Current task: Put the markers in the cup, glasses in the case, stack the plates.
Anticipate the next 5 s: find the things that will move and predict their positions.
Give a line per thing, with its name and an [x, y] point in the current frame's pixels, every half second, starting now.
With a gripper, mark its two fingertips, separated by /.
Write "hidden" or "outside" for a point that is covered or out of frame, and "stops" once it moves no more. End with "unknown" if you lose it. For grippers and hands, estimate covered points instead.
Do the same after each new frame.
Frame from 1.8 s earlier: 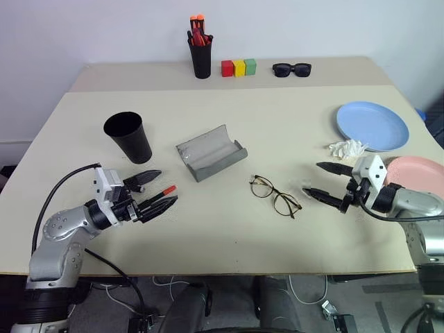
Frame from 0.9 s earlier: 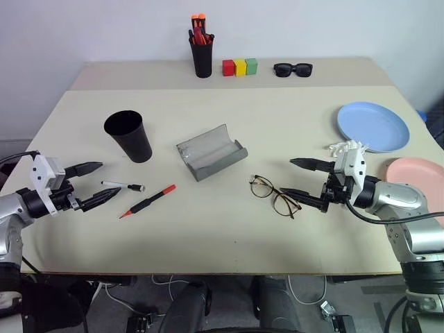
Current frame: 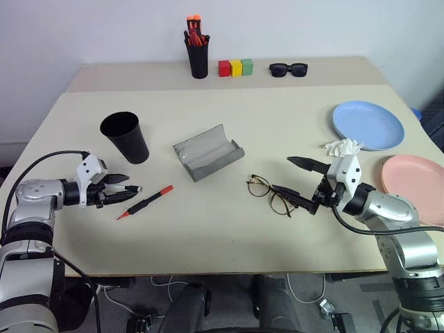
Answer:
white marker with black cap: [121, 187] [119, 202] [130, 133] [115, 92] hidden hidden hidden hidden hidden hidden hidden
red and black marker: [146, 203] [143, 204] [143, 204] [143, 204] [142, 203] [142, 202] [142, 203] [142, 203] [145, 197] [132, 113] [108, 74]
left gripper: [130, 178]/[138, 193] [129, 194]/[132, 198] [135, 121]/[140, 125] [117, 77]/[122, 80] [99, 74]/[118, 79] [119, 105]/[145, 118] [143, 152]/[166, 170] [140, 190]/[160, 207] [140, 196]/[150, 205] [131, 118]/[135, 121] [108, 79]/[113, 81]
right gripper: [287, 158]/[271, 185] [286, 162]/[273, 190] [285, 146]/[272, 174] [284, 139]/[270, 166] [285, 140]/[270, 167] [285, 145]/[271, 172] [283, 150]/[271, 178] [281, 154]/[270, 183] [281, 153]/[269, 182] [281, 150]/[268, 179] [280, 149]/[267, 178]

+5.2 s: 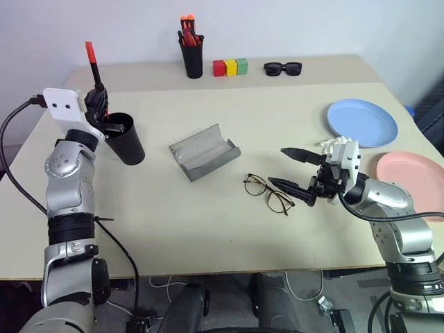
red and black marker: [99, 83] hidden hidden [130, 136] stops
gray glasses case: [205, 153] [205, 153] [205, 153] [205, 153] [207, 161] [205, 162] [205, 160] [209, 161] [211, 166] [203, 175] [199, 179]
left gripper: [99, 87]/[104, 89] [138, 107]/[149, 116] [183, 123]/[203, 142] [217, 157]/[233, 170] [216, 169]/[220, 172] [198, 163]/[204, 171] [205, 151]/[214, 165] [211, 169]/[219, 180] [212, 180]/[215, 184] [202, 188]/[202, 197] [193, 181]/[191, 201]
right gripper: [280, 149]/[267, 178] [281, 148]/[267, 176] [282, 146]/[268, 174] [284, 146]/[270, 173] [287, 143]/[271, 169] [285, 143]/[270, 169] [284, 144]/[269, 171] [283, 143]/[268, 170] [283, 142]/[268, 169] [283, 143]/[268, 170] [278, 150]/[263, 176]

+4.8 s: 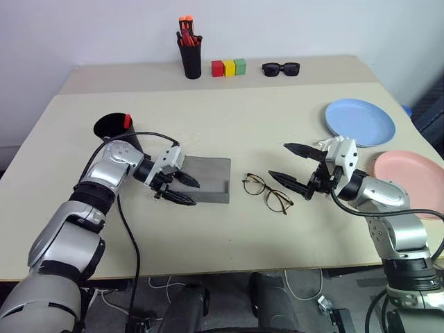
round-framed eyeglasses: [269, 194] [269, 194] [269, 194] [269, 193] [268, 187] [228, 146] [191, 164] [193, 181] [196, 187] stops
left gripper: [200, 187]/[196, 204] [182, 172]/[183, 197] [167, 172]/[170, 201] [163, 179]/[168, 210] [164, 179]/[168, 209] [139, 170]/[149, 196] [144, 164]/[157, 191] [147, 162]/[160, 188] [150, 146]/[166, 169] [178, 135]/[186, 144] [195, 149]/[198, 152]
right gripper: [283, 145]/[268, 171] [271, 158]/[257, 183] [273, 170]/[260, 190] [274, 182]/[267, 192] [270, 180]/[268, 184] [232, 139]/[230, 142] [195, 157]/[193, 161] [198, 168]/[192, 181] [214, 146]/[201, 167] [238, 134]/[221, 160] [248, 136]/[230, 163]

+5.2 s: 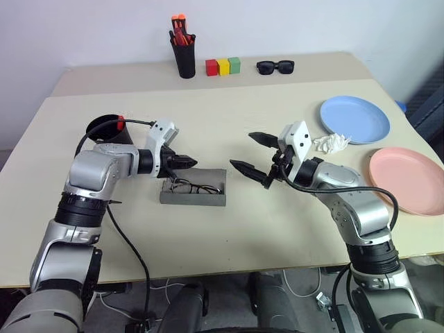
gray glasses case: [194, 187] [195, 196] stops
pink plate: [409, 181] [413, 183] [413, 183] [415, 171] [425, 154] [410, 115] [369, 116] [352, 116] stops
crumpled white tissue: [332, 144] [334, 144] [336, 144] [332, 143] [332, 143] [332, 143] [332, 143] [329, 141] [322, 135] [343, 98] [341, 112]
left gripper: [195, 160]/[198, 163] [194, 175]/[196, 178] [195, 139]/[206, 160] [198, 129]/[211, 155] [201, 127]/[214, 152] [195, 120]/[211, 143] [186, 125]/[204, 147] [183, 127]/[201, 149] [184, 127]/[202, 148] [184, 125]/[203, 147] [180, 131]/[199, 152]
right gripper: [248, 135]/[230, 161] [248, 133]/[229, 158] [345, 138]/[319, 155] [387, 152]/[369, 161] [397, 143]/[389, 149] [387, 112]/[379, 119] [358, 104]/[342, 114] [340, 114]/[323, 122] [327, 127]/[320, 132] [345, 101]/[342, 104] [329, 114]/[319, 131]

